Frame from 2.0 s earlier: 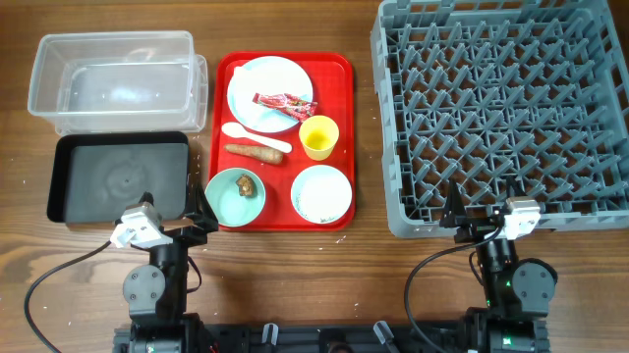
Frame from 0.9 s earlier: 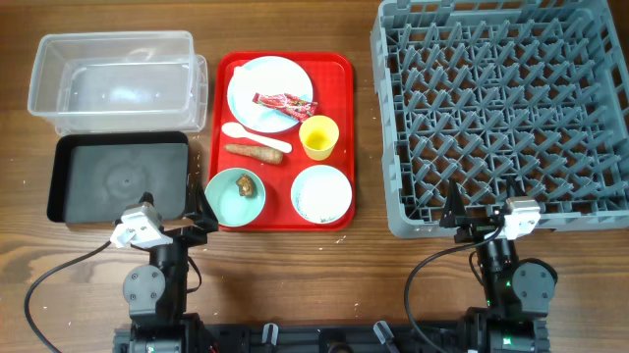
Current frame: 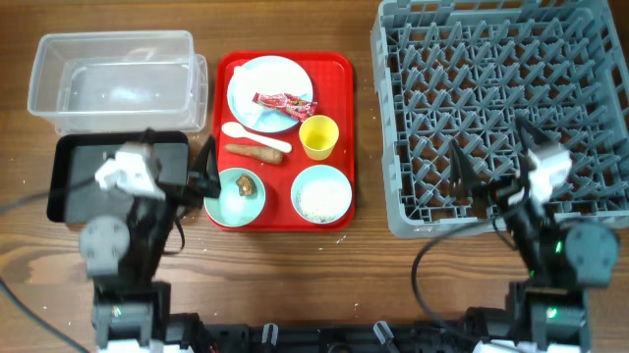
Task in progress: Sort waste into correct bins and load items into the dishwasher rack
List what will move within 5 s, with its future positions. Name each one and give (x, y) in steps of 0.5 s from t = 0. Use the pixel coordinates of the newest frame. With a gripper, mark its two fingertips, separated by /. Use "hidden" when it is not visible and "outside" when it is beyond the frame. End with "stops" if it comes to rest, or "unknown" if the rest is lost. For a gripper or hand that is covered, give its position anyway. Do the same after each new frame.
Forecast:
red wrapper: (285, 105) (285, 105) (287, 107) (232, 81) (177, 56) (159, 89) stops
white crumpled napkin: (259, 90) (259, 90) (259, 90) (201, 76) (143, 62) (112, 88) (118, 94) stops
yellow cup: (318, 137) (318, 137) (318, 137) (318, 137) (318, 137) (318, 137) (318, 137) (320, 134) (326, 119) (316, 70) (349, 85)
robot's left gripper: (155, 129)/(211, 136) (229, 63)/(277, 67) (252, 90)/(293, 87) (270, 96)/(270, 96) (172, 24)/(172, 24) (86, 82)/(123, 54) (185, 69)/(226, 59) (292, 123)/(314, 127) (313, 126)/(313, 126) (297, 78)/(297, 78) (331, 94)/(332, 94)
robot's right gripper: (451, 138)/(513, 115) (432, 110)/(478, 97) (424, 115)/(464, 113) (425, 112)/(464, 112) (425, 111)/(464, 111) (425, 111)/(464, 111) (425, 110)/(464, 112) (425, 111)/(464, 112) (425, 110)/(463, 113) (368, 97)/(381, 72) (352, 95)/(356, 82)

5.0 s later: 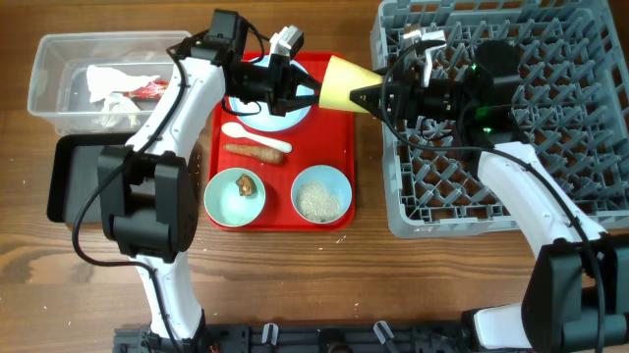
yellow cup: (349, 85) (372, 77) (408, 84) (434, 130) (430, 169) (425, 202) stops
robot's left gripper: (331, 94)/(332, 94) (332, 96)/(332, 89) (311, 104)/(323, 100) (278, 104)/(297, 102) (273, 103)/(294, 102) (264, 84)/(292, 84) (285, 141)/(313, 143) (336, 196)/(359, 207) (328, 204)/(343, 212) (332, 208)/(340, 211) (338, 192)/(338, 192)
robot's right gripper: (352, 95)/(356, 82) (376, 86)/(379, 75) (416, 77)/(422, 77) (438, 131)/(466, 137) (421, 190)/(451, 194) (419, 151)/(461, 155) (395, 129)/(431, 129) (426, 107)/(462, 112) stops

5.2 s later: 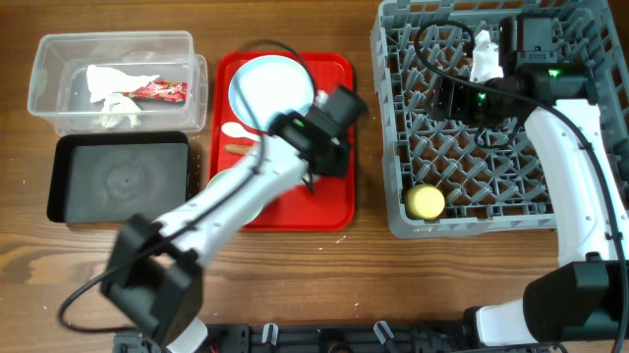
light blue bowl: hidden (171, 150) (129, 150) (119, 139) (148, 138) (217, 156) (285, 174) (310, 185) stops
white rice: hidden (168, 157) (124, 172) (121, 187) (129, 183) stops
robot's left gripper: (325, 157)/(325, 157) (195, 130)/(195, 130) (124, 138)/(125, 138) (106, 124)/(106, 124) (103, 121)/(103, 121) (122, 117)/(122, 117) (308, 150)/(308, 150) (333, 198)/(341, 202) (267, 164)/(290, 163) (257, 191)/(266, 189) (265, 184)/(265, 184)

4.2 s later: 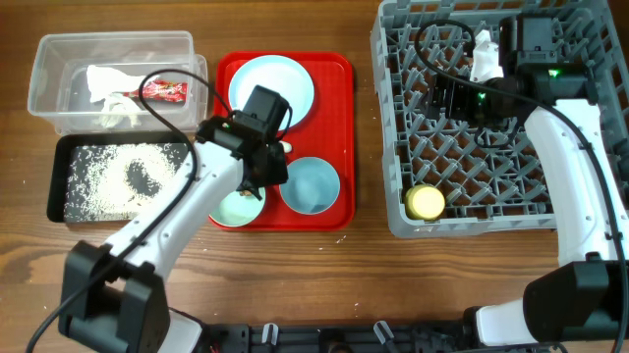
mint green bowl: (235, 197) (235, 195) (235, 193) (235, 192) (241, 183) (196, 157) (147, 134) (135, 126) (223, 144) (232, 185) (238, 185)
brown food scrap: (246, 185) hidden hidden hidden hidden (159, 145) hidden (136, 179) (148, 183) stops
robot's left gripper: (254, 178)/(276, 175) (263, 185)/(265, 185) (263, 185)/(263, 185) (256, 185)/(272, 181) (263, 187)/(263, 187) (228, 132)/(228, 132) (132, 117)/(132, 117) (117, 118)/(117, 118) (226, 131)/(226, 131) (258, 177)/(258, 177) (254, 168)/(273, 166)

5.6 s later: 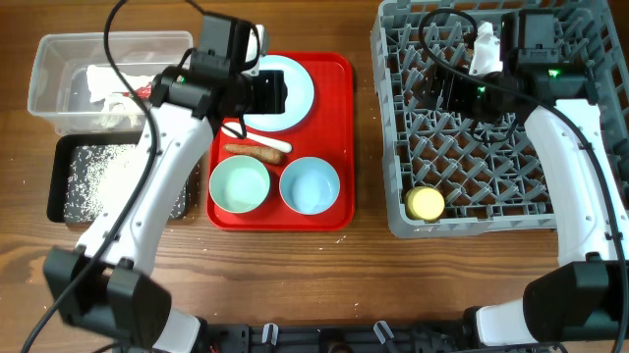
light blue bowl: (310, 185) (310, 185) (310, 185) (310, 185) (310, 185) (310, 185) (310, 185) (310, 185) (316, 189) hidden (437, 17)
carrot: (255, 153) (255, 153) (255, 154) (256, 148) (208, 162) (147, 182) (111, 193) hidden hidden hidden hidden
robot's left gripper: (254, 92)/(285, 93) (250, 131)/(270, 125) (249, 159)/(265, 148) (256, 155)/(258, 154) (152, 144)/(153, 142) (119, 192)/(121, 165) (132, 153)/(155, 127) (156, 148)/(194, 117) stops
robot's right gripper: (416, 92)/(460, 103) (413, 90)/(456, 101) (413, 92)/(456, 103) (413, 92)/(456, 103) (413, 95)/(457, 106) (414, 95)/(457, 106) (376, 106)/(418, 107) (319, 169)/(343, 159) (340, 171)/(340, 170) (464, 15)/(465, 15) (458, 18)/(458, 18)

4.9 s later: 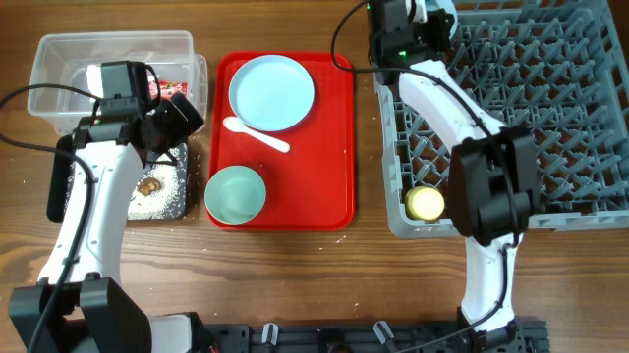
light blue bowl: (438, 16) (431, 24) (409, 62) (406, 61) (406, 61) hidden hidden (406, 61) stops
mint green bowl: (235, 194) (235, 194) (235, 194) (235, 194) (246, 186) (345, 123) (458, 55) (446, 95) (433, 113) (420, 130) (420, 130)
robot's right gripper: (452, 17)/(453, 17) (441, 25)/(444, 24) (399, 48)/(434, 25) (284, 119)/(311, 106) (263, 186)/(273, 185) (350, 122)/(350, 122) (475, 57)/(475, 57) (457, 77)/(457, 76) (419, 86)/(442, 50) (354, 79)/(387, 44) (295, 106)/(311, 106)

